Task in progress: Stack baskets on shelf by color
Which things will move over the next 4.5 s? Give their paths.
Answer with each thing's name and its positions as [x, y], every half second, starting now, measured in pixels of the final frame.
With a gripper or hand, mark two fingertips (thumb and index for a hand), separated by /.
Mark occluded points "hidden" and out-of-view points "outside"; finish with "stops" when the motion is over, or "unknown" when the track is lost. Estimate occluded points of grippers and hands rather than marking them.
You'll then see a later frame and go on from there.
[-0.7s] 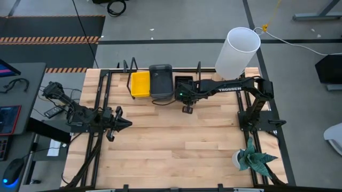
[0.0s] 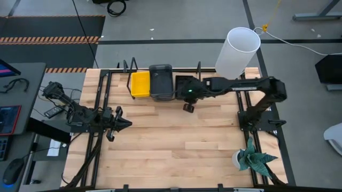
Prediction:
human hand: outside outside outside outside outside outside outside [5, 163]/[19, 162] [9, 161]/[20, 160] [11, 159]/[21, 159]
robot's right gripper: [183, 98]/[183, 96] [190, 99]/[190, 97] [204, 97]/[204, 95] [207, 100]/[207, 98] stops

